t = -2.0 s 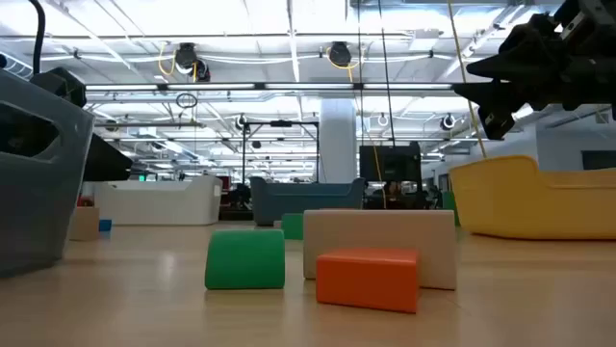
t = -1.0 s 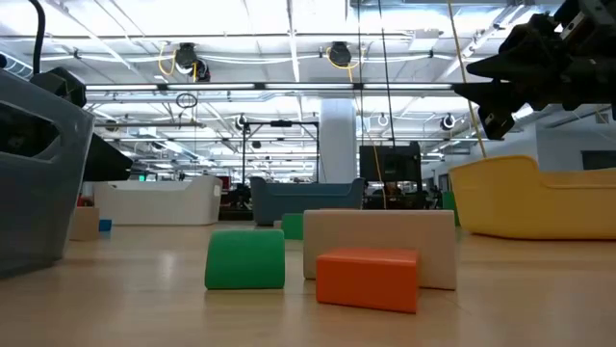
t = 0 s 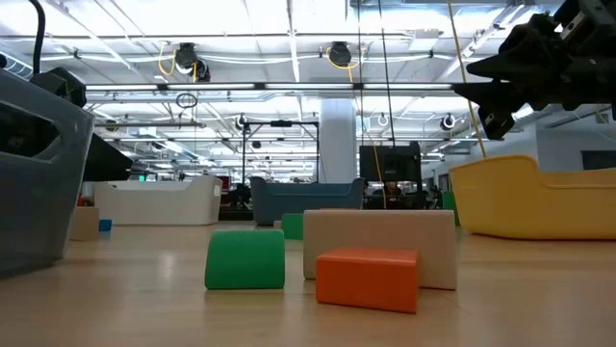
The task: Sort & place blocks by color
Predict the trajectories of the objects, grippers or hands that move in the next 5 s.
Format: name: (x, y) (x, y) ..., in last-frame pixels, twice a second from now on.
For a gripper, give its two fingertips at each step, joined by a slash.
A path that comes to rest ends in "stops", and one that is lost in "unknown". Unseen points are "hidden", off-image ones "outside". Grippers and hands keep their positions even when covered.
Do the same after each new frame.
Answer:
robot's right gripper: (471, 82)/(460, 98) (469, 68)/(458, 85) (474, 20)/(461, 39) (462, 4)/(452, 24) outside outside/(416, 0) (417, 43)/(426, 53) (431, 112)/(447, 122) (436, 147)/(456, 152) (440, 174)/(460, 175) (435, 188)/(456, 187)

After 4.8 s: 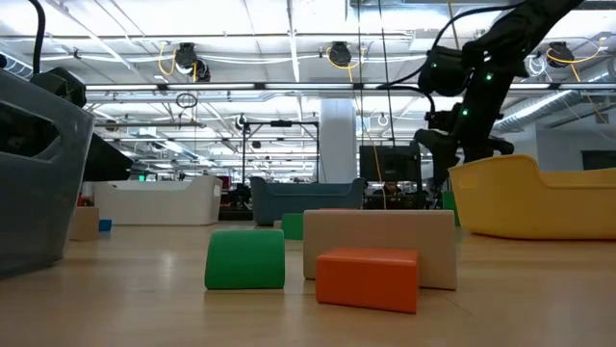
green cylinder block: (451, 208) (451, 208) (422, 178) (392, 147) (362, 117) (337, 136) (338, 180) hidden hidden hidden hidden
robot's right gripper: (435, 183)/(456, 183) (438, 197)/(457, 195) (438, 203)/(447, 201) (429, 184)/(438, 183) (357, 102)/(363, 108) (334, 124)/(341, 130) (331, 148)/(342, 155) (327, 123)/(335, 134) (323, 84)/(324, 108) (418, 86)/(421, 127) outside

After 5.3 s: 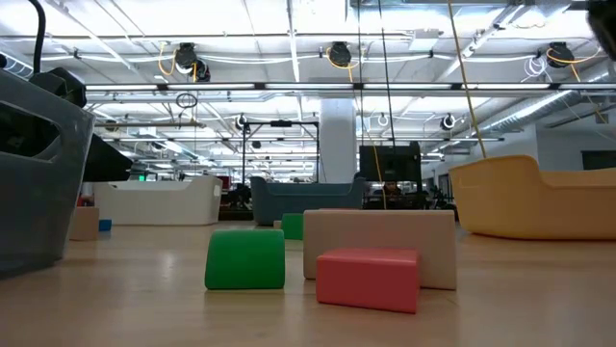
red block: hidden hidden hidden hidden hidden hidden (550, 37) (539, 95) (533, 126) hidden hidden
robot's left gripper: (129, 176)/(131, 165) (129, 176)/(131, 165) (129, 176)/(131, 165) (129, 176)/(131, 165) (129, 176)/(131, 165) (129, 176)/(131, 165) (129, 176)/(131, 165) (129, 176)/(131, 165) (129, 176)/(131, 165) (100, 202)/(92, 188) (96, 204)/(88, 190)
robot's right gripper: outside outside outside outside outside outside (497, 33)/(496, 37) (494, 108)/(495, 110) (532, 137)/(534, 139) (531, 135)/(536, 140) (526, 129)/(533, 139)

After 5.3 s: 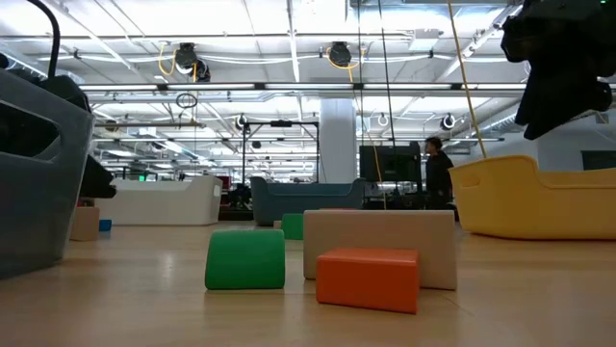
flat natural wood block: (73, 224) (73, 224) (73, 224) (73, 224) (73, 224) (73, 224) (73, 224) (73, 224) (69, 227) (63, 232) (60, 232)
robot's left gripper: (115, 193)/(111, 180) (145, 158)/(147, 137) (144, 160)/(147, 136) (150, 158)/(156, 135) (179, 107)/(179, 81) (136, 122)/(127, 97) (81, 154)/(66, 132) (83, 178)/(59, 172) (87, 211)/(60, 217) (68, 217)/(36, 222) (68, 216)/(41, 218)
robot's right gripper: (517, 122)/(526, 135) (498, 113)/(508, 126) (497, 112)/(506, 125) (498, 113)/(505, 125) (488, 103)/(493, 116) (485, 100)/(491, 114) stops

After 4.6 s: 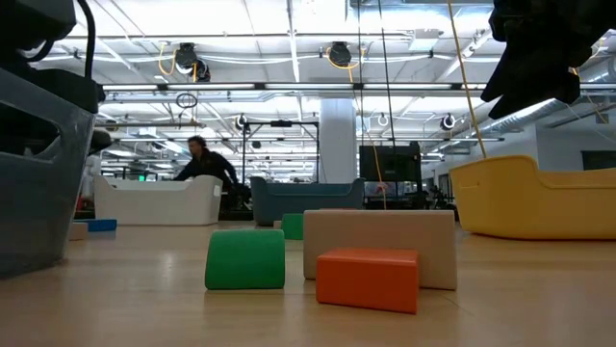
flat natural wood block: (60, 232) (60, 232) (60, 232) (60, 232) (60, 232) (65, 232) (116, 176) (164, 132) (212, 87) (229, 80) (226, 98)
robot's left gripper: (65, 218)/(34, 223) (72, 213)/(45, 214) (64, 213)/(39, 211) (69, 214)/(24, 216) (70, 236)/(15, 252) (49, 244)/(24, 250) (127, 179)/(118, 180) (200, 129)/(201, 126) (239, 76)/(243, 68) (244, 72)/(248, 65) (233, 90)/(242, 88)
robot's right gripper: (484, 99)/(491, 114) (484, 99)/(492, 114) (484, 99)/(492, 114) (475, 86)/(483, 105) (460, 62)/(468, 86) (455, 54)/(463, 79) (452, 49)/(460, 75) (444, 30)/(452, 60) (442, 21)/(446, 51) (428, 37)/(434, 60) (424, 30)/(429, 51)

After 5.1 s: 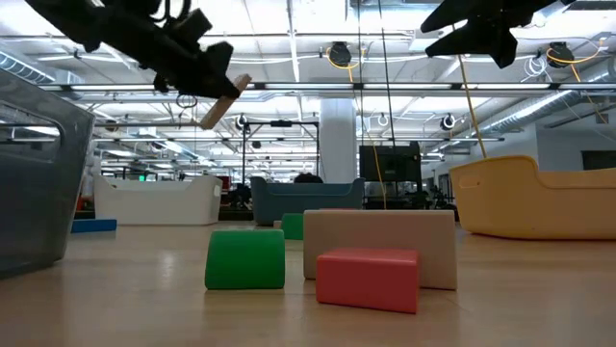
flat natural wood block: (225, 101) (188, 140) (164, 160) hidden hidden hidden hidden hidden hidden hidden hidden
robot's left gripper: (228, 96)/(238, 95) (184, 140)/(195, 142) (165, 156)/(181, 161) (193, 167)/(205, 165) (197, 159)/(202, 148) (72, 206)/(78, 205) (79, 203)/(88, 205) (80, 202)/(102, 203) (69, 212)/(95, 217) (62, 226)/(85, 233) (65, 235)/(83, 238)

